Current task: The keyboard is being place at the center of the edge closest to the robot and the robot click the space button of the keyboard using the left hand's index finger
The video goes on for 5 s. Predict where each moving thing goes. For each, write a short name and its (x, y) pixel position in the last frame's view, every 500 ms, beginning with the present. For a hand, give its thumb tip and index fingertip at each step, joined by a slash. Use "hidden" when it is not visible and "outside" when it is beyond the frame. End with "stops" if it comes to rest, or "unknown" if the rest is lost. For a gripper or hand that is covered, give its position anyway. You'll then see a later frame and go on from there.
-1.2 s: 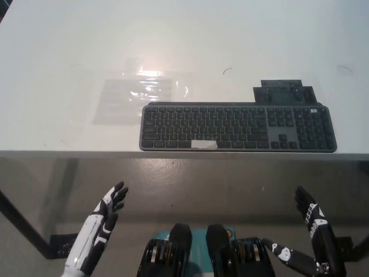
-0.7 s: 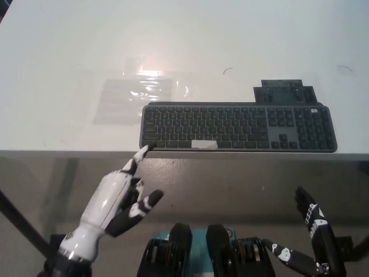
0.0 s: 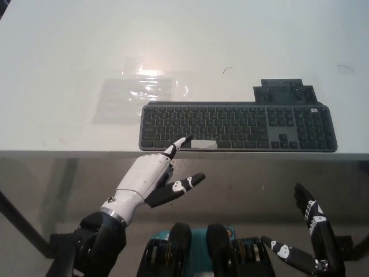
left robot hand: (204, 175)/(191, 137) (210, 177)/(197, 141) (212, 174)/(198, 140) (213, 168)/(198, 137) (212, 171)/(197, 141) (213, 171)/(198, 143) (219, 174)/(207, 141) (227, 197)/(218, 145) (202, 237)/(198, 165) (148, 265)/(148, 203) (120, 256)/(128, 216)
right robot hand: (263, 238)/(298, 185) (262, 237)/(297, 183) (261, 236)/(295, 182) (260, 237)/(293, 182) (259, 237)/(292, 182) (258, 236)/(291, 180) (257, 235)/(290, 179) (257, 237)/(289, 181) stops

